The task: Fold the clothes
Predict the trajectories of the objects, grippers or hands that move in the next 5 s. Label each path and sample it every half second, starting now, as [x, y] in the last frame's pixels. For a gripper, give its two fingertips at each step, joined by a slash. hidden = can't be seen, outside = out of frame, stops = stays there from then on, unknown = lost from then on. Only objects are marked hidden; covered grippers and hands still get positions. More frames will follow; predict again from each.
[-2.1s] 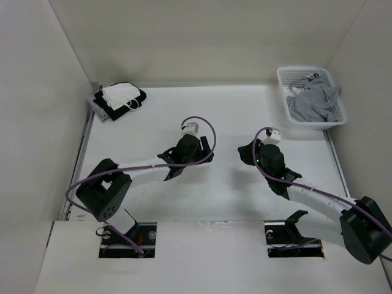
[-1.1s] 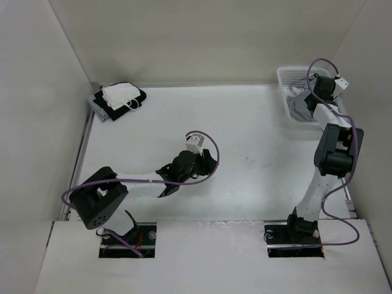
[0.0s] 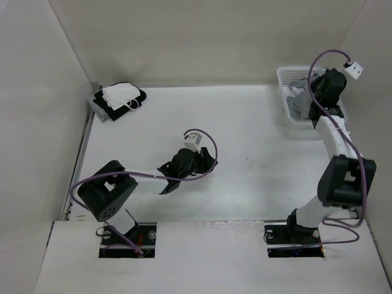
grey tank top: [311, 99] [263, 104] [209, 148] [205, 159] [210, 156] [208, 156] [207, 156] [207, 156] [207, 156] [207, 156] [205, 151]
robot's left gripper: [209, 160]/[217, 161] [186, 145]/[193, 143] [157, 146]/[163, 142] [169, 157]/[177, 154] [211, 167]/[215, 166] [220, 168]/[224, 167] [216, 171]/[219, 168] [216, 170]/[219, 167] [215, 171]/[218, 169] [219, 168]/[221, 166] [218, 165]/[219, 164]
robot's right gripper: [320, 76]/[320, 76] [295, 19]/[295, 19] [220, 81]/[220, 81] [240, 95]/[240, 95] [241, 115]/[241, 115] [250, 124]/[250, 124] stops

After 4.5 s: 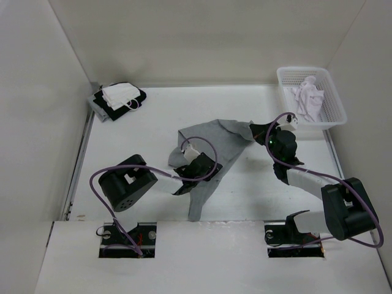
grey tank top: [207, 156] [205, 150] [204, 145] [202, 142] [201, 143] [201, 143] [201, 143] [205, 148] stops
robot's left gripper: [219, 167]/[221, 165] [213, 152]/[214, 151] [140, 50]/[140, 49] [157, 160]/[157, 159] [157, 156]/[158, 155] [162, 156]/[163, 155] stops
robot's right gripper: [251, 124]/[251, 124] [250, 120]/[250, 120] [264, 70]/[264, 70] [252, 164]/[255, 167] [233, 163]/[238, 165] [221, 151]/[227, 152] [223, 150]/[223, 150] [228, 176]/[228, 176] [236, 189]/[242, 191] [232, 189]/[236, 190] [234, 191]/[238, 193]

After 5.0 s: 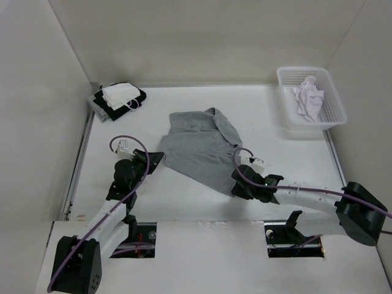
grey tank top: [205, 148] [194, 132] [184, 117] [186, 121] [195, 98] [199, 86] [198, 144] [197, 158] [197, 143] [198, 127] [198, 125]
robot's left gripper: [162, 153]/[162, 152] [161, 136]/[161, 135] [64, 63]/[64, 64] [118, 52]/[119, 51] [124, 29]/[124, 28] [130, 84]/[131, 83] [141, 156]/[142, 155] [143, 162]/[144, 161] [145, 129]/[146, 128] [148, 98]/[153, 91] [150, 154]/[154, 149]
robot's right gripper: [233, 191]/[235, 192] [238, 170]/[238, 170] [329, 64]/[329, 64] [254, 45]/[254, 45] [253, 13]/[253, 13] [258, 100]/[258, 100] [240, 198]/[240, 198] [245, 191]/[245, 191] [251, 132]/[251, 132] [239, 85]/[245, 89] [242, 142]/[243, 142]

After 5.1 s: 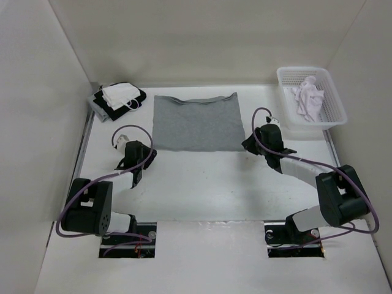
grey tank top: [198, 124] [198, 124] [198, 124] [198, 124] [198, 137] [199, 163] [198, 166] [197, 152] [197, 152] [195, 157] [195, 158]
robot's left gripper: [150, 156]/[154, 150] [152, 147]/[153, 145] [151, 147]/[152, 146] [151, 143]/[151, 142] [145, 125]/[145, 124] [115, 120]/[115, 120] [149, 134]/[150, 132] [149, 117]/[149, 116] [140, 144]/[140, 143] [139, 159]/[141, 153] [160, 151]/[162, 147]
robot's right gripper: [243, 142]/[243, 143] [245, 144]/[248, 147] [245, 147]/[250, 151] [244, 147]/[244, 147] [252, 131]/[252, 131] [287, 133]/[287, 133] [246, 128]/[246, 128] [248, 117]/[248, 117] [253, 152]/[253, 152] [245, 172]/[251, 176] [238, 161]/[239, 161]

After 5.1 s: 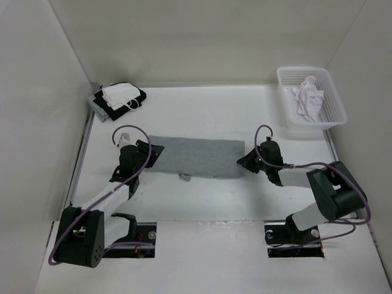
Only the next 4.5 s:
grey tank top: [195, 158] [213, 159] [206, 158] [201, 159] stops
robot's left gripper: [160, 151]/[163, 147] [178, 152]/[181, 149] [174, 148]/[177, 144] [160, 149]/[162, 145] [183, 153]/[186, 151] [178, 160]/[181, 158] [178, 162]/[180, 160] [166, 149]/[171, 145] [151, 158]/[160, 152] [147, 162]/[156, 156]
robot's right gripper: [238, 161]/[239, 161] [255, 151]/[255, 151] [208, 143]/[208, 143] [183, 154]/[188, 154] [197, 152]/[197, 152] [186, 144]/[186, 144] [185, 133]/[185, 133] [198, 114]/[201, 116] [243, 146]/[252, 150] [252, 145]/[261, 150]

